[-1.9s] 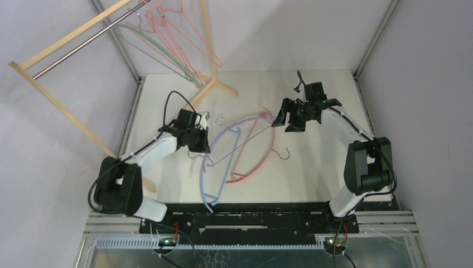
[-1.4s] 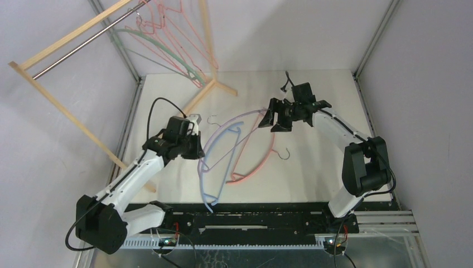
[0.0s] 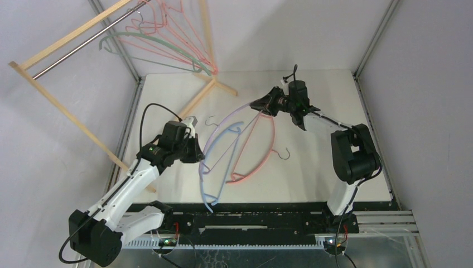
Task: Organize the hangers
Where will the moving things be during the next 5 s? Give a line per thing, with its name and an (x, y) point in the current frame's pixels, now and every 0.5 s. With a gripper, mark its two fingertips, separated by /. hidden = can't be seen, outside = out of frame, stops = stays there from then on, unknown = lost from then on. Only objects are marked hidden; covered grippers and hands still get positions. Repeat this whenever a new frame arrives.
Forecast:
purple plastic hanger: (228, 134) (236, 135) (236, 133) (228, 133) (190, 127) (146, 110) (121, 83) (123, 79) (127, 100) (118, 102) (118, 111)
green plastic hanger: (153, 50) (152, 50) (151, 49) (151, 48) (152, 47) (150, 51) (154, 70) (239, 91) (262, 96) stops
pink wire hanger: (164, 47) (165, 47) (163, 46) (163, 46) (162, 46) (158, 43) (141, 36) (176, 44) (188, 83) (177, 84) (174, 84)
pink wire hanger: (170, 43) (169, 42) (168, 42) (167, 42) (167, 41) (165, 41) (159, 36) (168, 39) (137, 39) (135, 41) (135, 42)
pink wire hanger: (183, 39) (183, 38) (182, 38) (182, 38) (181, 37) (178, 37) (175, 33) (180, 35) (177, 36) (181, 40) (174, 43)
robot's left gripper: (204, 157)/(204, 157) (213, 153)/(221, 154) (222, 157)/(225, 158) (218, 162)/(219, 162) (179, 153)/(180, 153) (147, 139)/(148, 138) (128, 122)/(129, 122) (133, 123)/(134, 122) (134, 135)/(135, 135) (121, 140)/(122, 139) (125, 155)/(126, 154)
robot's right gripper: (250, 106)/(251, 106) (254, 99)/(254, 100) (257, 91)/(257, 91) (257, 95)/(259, 104) (272, 116)/(284, 126) (272, 119)/(284, 129) (272, 119)/(284, 129) (272, 121)/(284, 131) (269, 124)/(282, 133) (266, 126)/(279, 134) (264, 127)/(277, 135)

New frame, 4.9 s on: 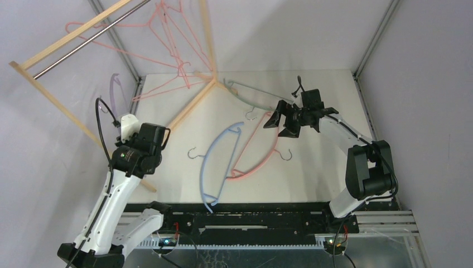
purple plastic hanger: (118, 111) (118, 113) (91, 93) (74, 74) (70, 68) (72, 75) (80, 88) (83, 90) (88, 89) (99, 92) (106, 96)
pink wire hanger: (174, 84) (174, 86) (174, 85) (176, 84) (177, 85) (197, 90) (196, 102) (191, 107) stops
pink wire hanger: (135, 42) (135, 43) (135, 43) (135, 43) (135, 43) (139, 43) (140, 39) (161, 44) (168, 44) stops
robot's left gripper: (125, 153)/(126, 153) (122, 151)/(123, 151) (100, 139)/(101, 138) (88, 129)/(89, 129) (88, 125)/(89, 125) (101, 130)/(110, 124) (117, 142)/(134, 133) (139, 157)/(157, 146) (154, 157)/(168, 149) (176, 159)/(190, 155) (188, 157)/(204, 155)
robot's right gripper: (264, 127)/(277, 135) (262, 125)/(275, 131) (260, 124)/(273, 130) (258, 124)/(271, 130) (258, 122)/(271, 128) (258, 123)/(272, 130) (258, 126)/(271, 132) (259, 124)/(276, 125) (283, 119)/(303, 121) (278, 133)/(293, 134) (271, 117)/(284, 119)

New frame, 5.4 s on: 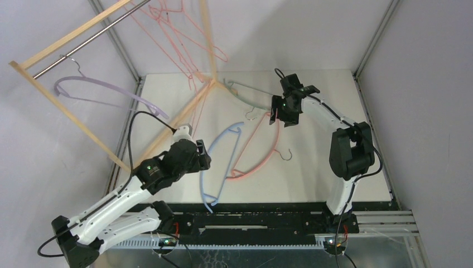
blue plastic hanger: (218, 162) (218, 162) (218, 162) (218, 162) (218, 162) (225, 158) (229, 157) (232, 156) stops
pink plastic hanger: (260, 148) (260, 148) (260, 148) (260, 148) (260, 148) (264, 149) (268, 148) stops
robot's left gripper: (195, 161)/(210, 158) (209, 177)/(217, 176) (211, 177)/(218, 177) (200, 180)/(215, 180) (194, 190)/(209, 188) (209, 186)/(212, 186) (212, 185)/(212, 185) (214, 174)/(214, 174) stops
robot's right gripper: (271, 123)/(284, 126) (264, 119)/(277, 121) (260, 116)/(265, 117) (243, 130)/(253, 129) (239, 137)/(248, 136) (249, 140)/(258, 140) (251, 144)/(260, 143) (246, 153)/(255, 152) (242, 157)/(251, 160) (237, 153)/(245, 157) (247, 155)/(257, 160)

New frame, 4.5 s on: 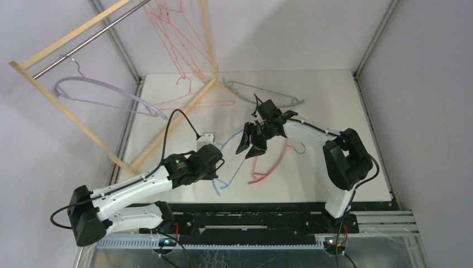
purple plastic hanger: (108, 95) (107, 96) (106, 96) (106, 97) (105, 97) (108, 95) (108, 97) (106, 99) (104, 101) (100, 103) (97, 106)
blue plastic hanger: (233, 155) (233, 154) (236, 148) (239, 140) (243, 131) (246, 124) (254, 120) (261, 121) (267, 124) (271, 128) (265, 134)
pink plastic hanger: (272, 148) (272, 148) (272, 144) (272, 136) (273, 129) (279, 127) stops
green plastic hanger: (262, 96) (262, 96) (261, 93) (261, 88) (260, 83) stops
pink wire hanger: (192, 100) (192, 103) (191, 105) (191, 105) (190, 106) (189, 104) (191, 105) (192, 107) (192, 107) stops
robot's left gripper: (214, 171)/(214, 171) (214, 170)/(214, 170) (215, 167)/(215, 167) (215, 165)/(215, 165) (210, 169)/(212, 169) (214, 170)/(223, 169) (228, 169)/(237, 169) (228, 166)/(239, 165) (230, 157)/(240, 155) (230, 142)/(237, 137) (236, 134)/(240, 128)
robot's right gripper: (237, 153)/(246, 157) (248, 156)/(257, 161) (242, 156)/(251, 162) (234, 155)/(237, 158) (240, 135)/(240, 135) (246, 121)/(246, 121) (256, 117)/(256, 117) (265, 110)/(265, 110) (271, 111)/(271, 111) (270, 123)/(270, 123) (263, 132)/(263, 132)

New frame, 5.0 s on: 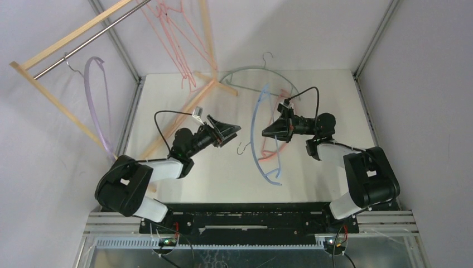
blue plastic hanger: (265, 135) (250, 141) (243, 144) (239, 148) (240, 149) (241, 143) (241, 134) (241, 131) (243, 129) (238, 133) (234, 119)
pink wire hanger: (189, 110) (192, 107) (192, 106) (192, 105) (193, 104) (194, 102) stops
pink wire hanger: (167, 43) (166, 43) (166, 43) (166, 43) (165, 43) (164, 43) (163, 42) (159, 40) stops
robot's left gripper: (236, 133)/(240, 127) (239, 130)/(240, 125) (241, 128)/(242, 126) (238, 128)/(238, 128) (235, 128)/(235, 127) (228, 137)/(228, 136) (231, 115)/(232, 115) (229, 118)/(230, 117) (233, 114)/(234, 113) (219, 125)/(234, 117) (215, 144)/(231, 141)
robot's right gripper: (262, 132)/(262, 132) (247, 139)/(247, 139) (240, 145)/(240, 145) (250, 133)/(251, 140) (269, 132)/(279, 133) (267, 145)/(279, 138) (249, 162)/(260, 151) (249, 164)/(260, 152) (260, 158)/(260, 158) (268, 154)/(269, 153) (272, 143)/(273, 142)

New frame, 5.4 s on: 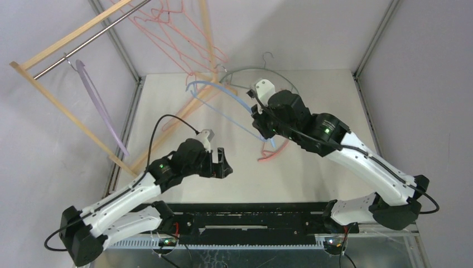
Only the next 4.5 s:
blue plastic hanger: (231, 107) (192, 95) (150, 81) (127, 74) (111, 81) (107, 81) (102, 79) (96, 72) (94, 71) (92, 73)
robot's left gripper: (214, 168)/(231, 170) (213, 177)/(231, 182) (218, 177)/(236, 183) (223, 173)/(241, 180) (224, 173)/(241, 181) (224, 174)/(241, 182) (221, 176)/(238, 185) stops
robot's right gripper: (255, 122)/(256, 122) (210, 99)/(211, 98) (180, 95)/(181, 94) (162, 87)/(163, 86) (150, 101)/(151, 100) (147, 100)/(148, 99) (144, 105)/(145, 104) (146, 102)/(147, 101) (144, 96)/(145, 95) (141, 97)/(142, 96)

